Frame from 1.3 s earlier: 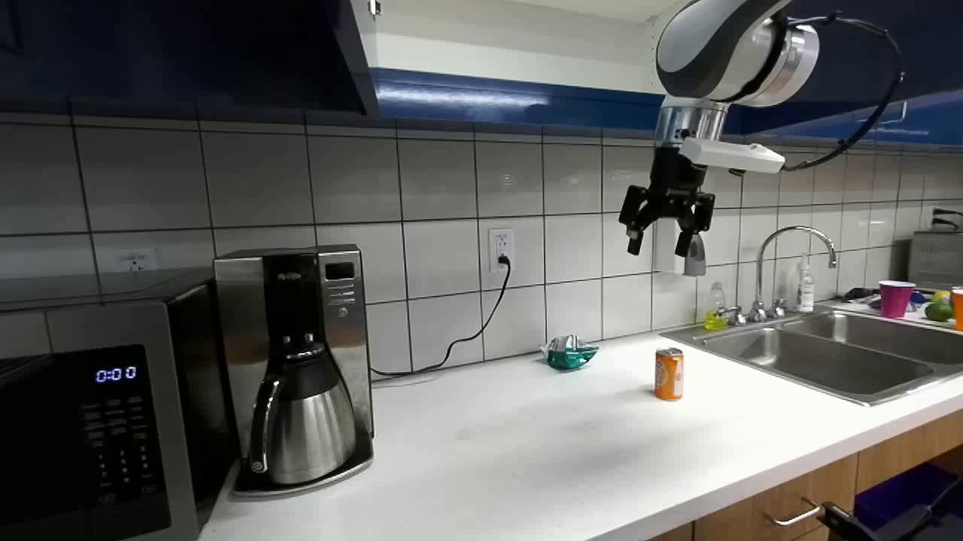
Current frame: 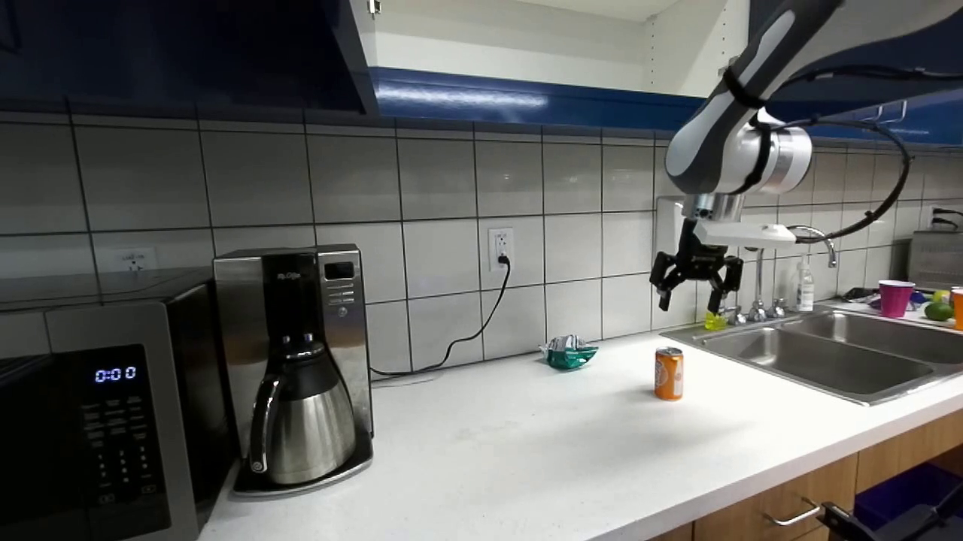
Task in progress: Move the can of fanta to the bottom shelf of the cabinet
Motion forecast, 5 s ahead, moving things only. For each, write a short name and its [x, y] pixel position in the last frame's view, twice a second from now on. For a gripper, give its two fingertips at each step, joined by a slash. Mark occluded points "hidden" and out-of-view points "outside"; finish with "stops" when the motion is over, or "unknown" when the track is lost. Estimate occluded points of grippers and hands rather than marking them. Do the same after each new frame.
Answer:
orange Fanta can: [668, 374] [668, 374] [668, 374] [668, 374] [668, 374] [668, 374] [667, 374] [666, 373] [662, 368] [655, 353] [647, 324]
gripper: [710, 309]/[666, 309] [711, 351]/[667, 353] [704, 371]/[662, 374] [701, 381]/[660, 385] [696, 376]/[656, 381] [692, 374]/[652, 377] [688, 372]/[650, 375] [678, 373]/[652, 375] [676, 372]/[651, 374] [666, 357]/[642, 360] [655, 326]/[631, 330]

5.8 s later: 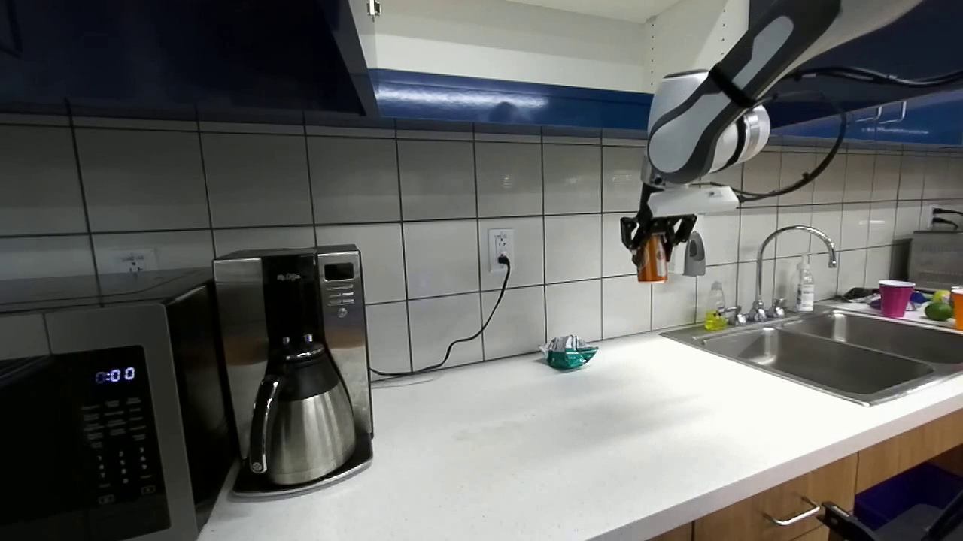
orange Fanta can: [652, 255] [636, 204] [629, 153] [630, 104] [624, 62] [608, 43] [593, 53] [581, 65] stops
gripper: [664, 260]/[637, 264] [649, 207]/[620, 210] [642, 157]/[613, 158] [642, 111]/[612, 110] [637, 68]/[607, 67] [620, 48]/[590, 47] [602, 57]/[574, 56] [593, 72]/[566, 72] [597, 72]/[560, 72] [602, 69]/[562, 69] [608, 65]/[568, 64]

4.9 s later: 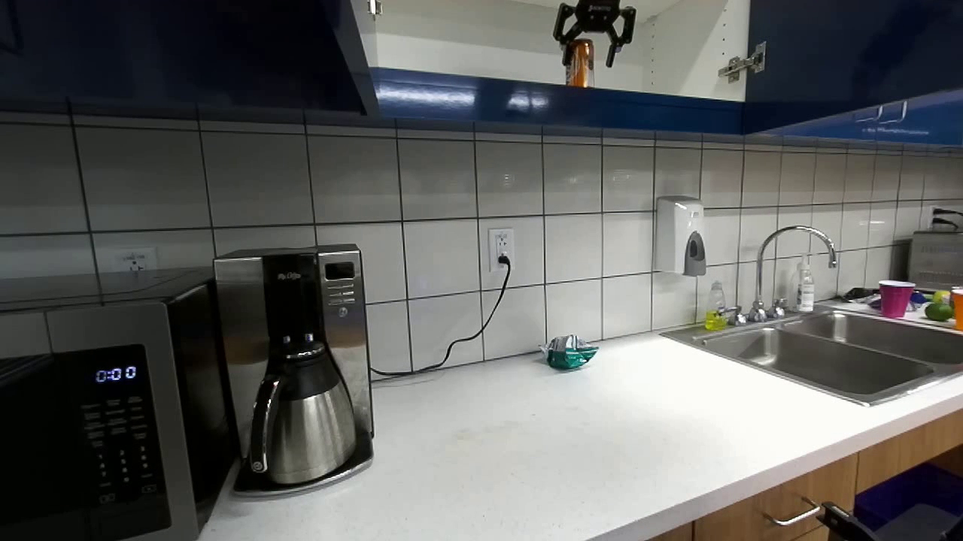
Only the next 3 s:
gripper: [607, 65]/[567, 65] [612, 67]/[572, 66] [621, 65]/[580, 65] [635, 76]/[594, 74] [655, 123]/[612, 121] [670, 189]/[625, 189] [673, 214]/[629, 216]

